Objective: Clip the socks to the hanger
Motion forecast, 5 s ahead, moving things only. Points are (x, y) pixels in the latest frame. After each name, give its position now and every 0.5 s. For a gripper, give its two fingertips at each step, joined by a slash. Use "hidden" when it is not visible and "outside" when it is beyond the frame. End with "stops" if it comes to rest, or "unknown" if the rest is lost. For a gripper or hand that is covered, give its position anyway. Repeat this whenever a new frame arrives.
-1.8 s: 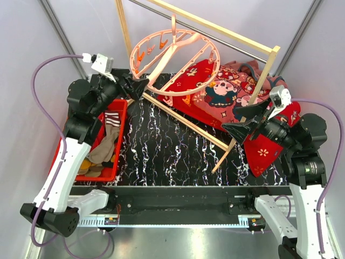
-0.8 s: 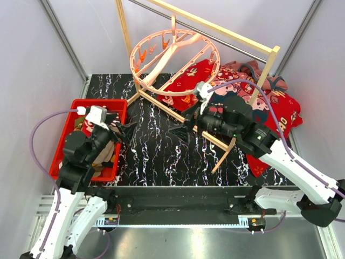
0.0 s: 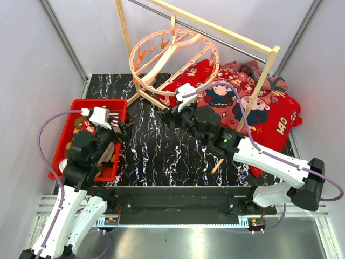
pink round clip hanger: (174, 61) (174, 61) (174, 61) (172, 60) (171, 59) (172, 57) (172, 56) stops
left gripper: (134, 124)/(127, 143) (134, 124)/(128, 143) (134, 124)/(128, 143) (135, 125)/(128, 143) (137, 125)/(130, 144) (139, 126)/(131, 144) (120, 110)/(126, 131) (115, 112)/(123, 124) (110, 115)/(121, 117) (109, 120)/(119, 119) (106, 118)/(113, 117)
right gripper: (160, 115)/(170, 108) (159, 112)/(169, 107) (157, 108)/(168, 103) (158, 102)/(168, 98) (159, 100)/(168, 95) (161, 98)/(169, 93) (162, 98)/(172, 93) (163, 98)/(173, 93) stops

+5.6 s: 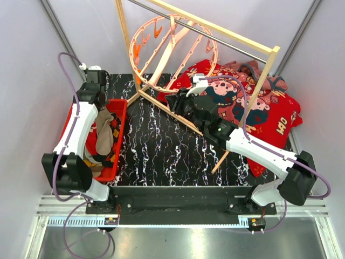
tan sock with striped cuff: (104, 129) (106, 137) (106, 139) (106, 138) (104, 133) (106, 125) (134, 126) (161, 130) (167, 128) (170, 127) (172, 128)
left gripper: (100, 111)/(103, 111) (105, 120)/(108, 119) (106, 125)/(109, 124) (105, 122)/(109, 121) (98, 114)/(101, 113) (100, 100)/(101, 102) (130, 105)/(130, 107) (158, 113)/(157, 115) (163, 110)/(163, 112) (167, 110)/(167, 112) (169, 111)/(169, 113)

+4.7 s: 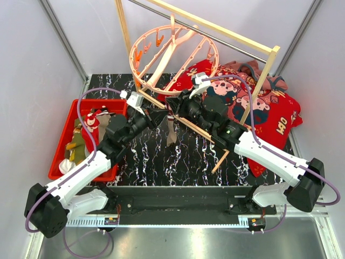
right gripper: (166, 99)/(175, 97) (166, 99)/(174, 96) (166, 98)/(175, 96) (166, 98)/(174, 96) (166, 100)/(176, 96) (167, 105)/(180, 98) (177, 113)/(191, 105) (183, 106)/(193, 102) (182, 102)/(191, 99) (181, 98)/(189, 95) (183, 97)/(190, 94)

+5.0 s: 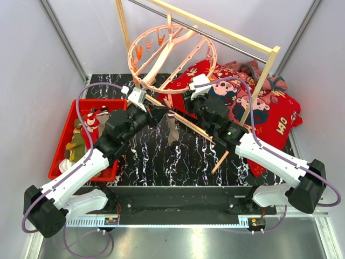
tan sock with striped cuff: (172, 127) (172, 119) (173, 120) (174, 122) (175, 120) (174, 119) (178, 123) (176, 120) (178, 122) stops
tan sock with striped cuff: (106, 135) (106, 135) (106, 135) (106, 135) (107, 136) (108, 140) (108, 140) (108, 141) (108, 142) (106, 138) (105, 131)
left gripper: (169, 108)/(169, 110) (168, 112)/(159, 128) (136, 102)/(135, 118) (109, 99)/(117, 109) (103, 119)/(114, 116) (102, 139)/(115, 135) (104, 122)/(116, 119) (106, 127)/(118, 126) (109, 132)/(116, 132) (107, 129)/(111, 128) (102, 125)/(106, 124)

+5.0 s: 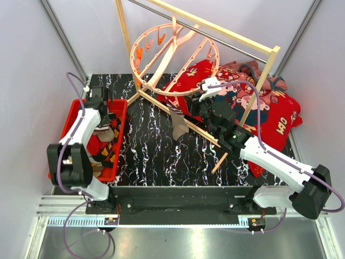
tan sock with striped cuff: (178, 122) (176, 121) (177, 122) (177, 121) (177, 122) (177, 122) (179, 122) (177, 122) (175, 121) (174, 120) (171, 120)
tan sock with striped cuff: (105, 131) (105, 133) (104, 129) (113, 120) (152, 118) (180, 130) (185, 128) (185, 129) (184, 128) (183, 127) (180, 127)
left gripper: (102, 125)/(106, 124) (103, 128)/(107, 128) (100, 122)/(104, 122) (109, 105)/(110, 108) (145, 105)/(145, 108) (179, 114)/(178, 117) (186, 112)/(185, 115) (185, 112)/(185, 114) (183, 109)/(183, 111) (182, 108)/(182, 111) (179, 108)/(179, 110)
right gripper: (185, 98)/(193, 96) (185, 98)/(193, 96) (185, 98)/(193, 96) (185, 98)/(193, 96) (184, 97)/(193, 96) (184, 97)/(192, 95) (185, 97)/(194, 95) (182, 98)/(191, 97) (180, 100)/(190, 98) (179, 102)/(189, 98) (182, 109)/(196, 100)

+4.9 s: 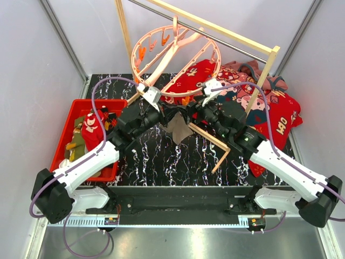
tan sock with striped cuff: (171, 120) (168, 119) (167, 121) (166, 121) (165, 121) stops
tan sock with striped cuff: (181, 127) (176, 125) (174, 126) (173, 126) (173, 126) (172, 125) stops
left gripper: (180, 108)/(180, 111) (176, 106)/(175, 108) (172, 106)/(171, 108) (171, 106)/(170, 108) (170, 107)/(170, 109) (166, 108)/(161, 117) (141, 106)/(139, 126) (105, 98)/(114, 117) (95, 113)/(104, 118) (89, 117)/(96, 115) (87, 110)/(90, 108)
right gripper: (181, 110)/(194, 100) (189, 107)/(204, 102) (186, 106)/(198, 102) (183, 104)/(194, 100) (181, 101)/(191, 98) (180, 100)/(189, 96) (177, 99)/(187, 96) stops

